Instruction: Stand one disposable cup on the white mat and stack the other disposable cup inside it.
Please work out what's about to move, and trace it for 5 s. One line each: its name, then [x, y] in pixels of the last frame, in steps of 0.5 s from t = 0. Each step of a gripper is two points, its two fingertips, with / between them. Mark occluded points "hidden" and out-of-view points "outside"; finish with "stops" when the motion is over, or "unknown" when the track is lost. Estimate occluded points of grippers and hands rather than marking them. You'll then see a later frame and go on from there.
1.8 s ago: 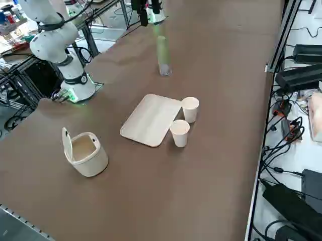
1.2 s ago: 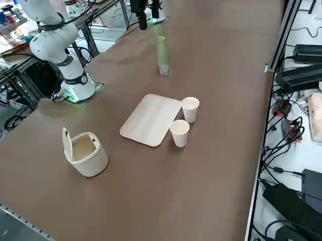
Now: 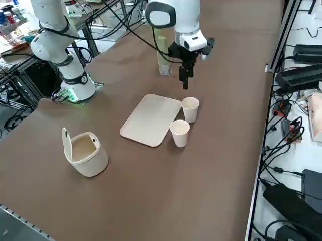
white disposable cup: [190, 109] [190, 109] [189, 109] [188, 109] [174, 107] [159, 105] [151, 105] [149, 109] stops
gripper: [185, 89]/[191, 77] [187, 99]/[191, 89] [187, 106]/[191, 97] [189, 106]/[189, 106] [184, 94]/[184, 94] [161, 95]/[162, 94] [153, 101]/[153, 100] [151, 105]/[151, 105] [150, 109]/[154, 103] [146, 98]/[154, 88] [152, 80]/[160, 70]

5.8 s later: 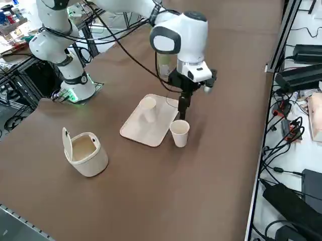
white disposable cup: [180, 133] [180, 133] [180, 133] [181, 131] [182, 129] [170, 114] [154, 94] [148, 90] [145, 91] [146, 94] [146, 100]
gripper: [182, 119]/[187, 107] [184, 124]/[189, 112] [180, 129]/[185, 119] [182, 127]/[183, 123] [185, 123]/[185, 123] [174, 104]/[174, 104] [157, 85]/[157, 84] [149, 79]/[149, 79] [149, 84]/[149, 84] [149, 87]/[150, 87] [149, 89]/[153, 85]

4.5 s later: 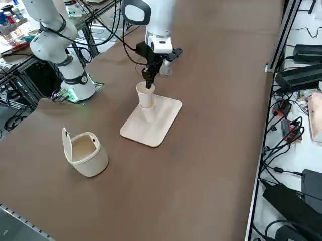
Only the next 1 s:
white disposable cup: [146, 94] [146, 100] [147, 105]
gripper: [149, 87]/[150, 87] [149, 89]/[153, 85] [149, 75]/[160, 66]

